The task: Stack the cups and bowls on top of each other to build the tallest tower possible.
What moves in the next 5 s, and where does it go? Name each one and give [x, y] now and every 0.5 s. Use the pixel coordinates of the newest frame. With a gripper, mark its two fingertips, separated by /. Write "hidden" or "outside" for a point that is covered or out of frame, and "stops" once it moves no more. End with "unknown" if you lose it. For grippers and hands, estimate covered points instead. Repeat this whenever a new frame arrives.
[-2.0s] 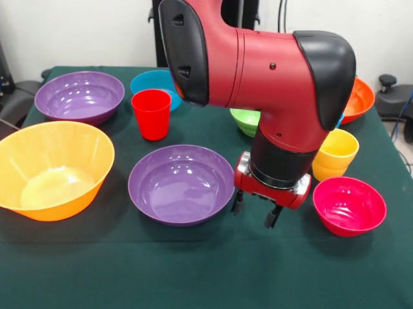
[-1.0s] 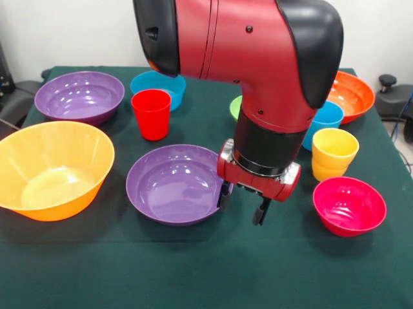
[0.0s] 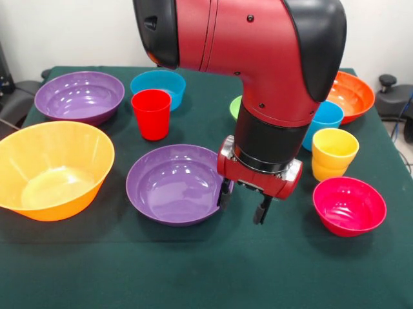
gripper: [254, 223]/[228, 212] [254, 223]/[228, 212] [256, 223]/[230, 212] [260, 223]/[233, 212] [264, 223]/[238, 212] [270, 222]/[243, 212] [271, 222]/[245, 212] [273, 220]/[247, 210] [285, 219]/[258, 209] [290, 219]/[263, 209] [289, 219]/[262, 209]

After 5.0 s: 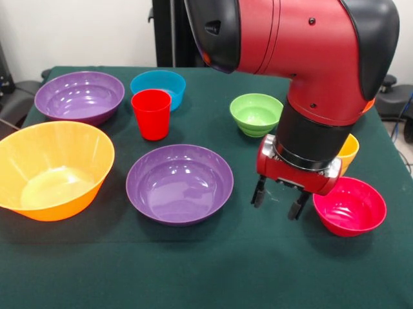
gripper: [289, 219]/[262, 209] [290, 218]/[264, 208] [295, 218]/[268, 208] [295, 218]/[268, 208] [295, 218]/[268, 208] [302, 217]/[275, 207] [312, 215]/[285, 206] [313, 215]/[285, 206] [313, 212]/[286, 203] [311, 211]/[284, 202] [302, 210]/[276, 202]

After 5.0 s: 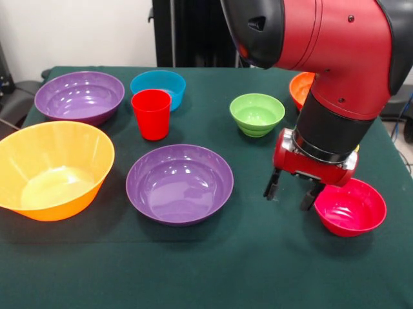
gripper: [300, 210]/[274, 202] [295, 210]/[269, 201] [287, 207]/[261, 199] [278, 207]/[253, 199] [279, 207]/[254, 198] [283, 206]/[258, 198] [287, 206]/[262, 198] stops

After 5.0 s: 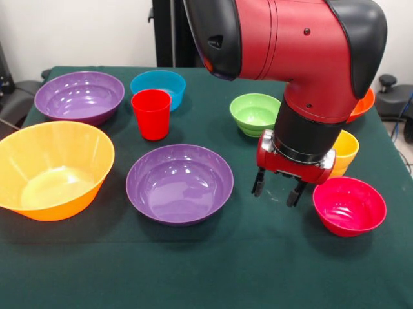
gripper: [288, 206]/[262, 198] [292, 208]/[266, 200] [299, 207]/[273, 199] [300, 207]/[274, 199] [300, 207]/[274, 199] [305, 208]/[279, 201] [308, 211]/[282, 203] [309, 211]/[282, 203] [314, 210]/[287, 203] stops

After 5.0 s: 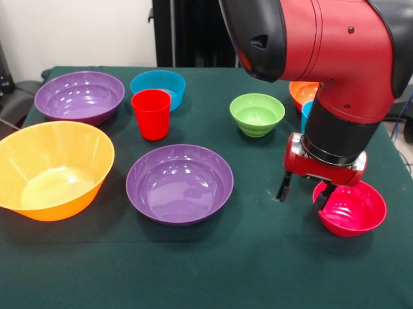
gripper: [314, 211]/[288, 203] [318, 214]/[292, 207] [327, 220]/[300, 213] [332, 220]/[305, 213] [333, 219]/[306, 213] [336, 216]/[308, 209] [337, 215]/[309, 208] [334, 209]/[307, 203] [332, 202]/[306, 196] [329, 200]/[303, 193] [329, 198]/[303, 192]

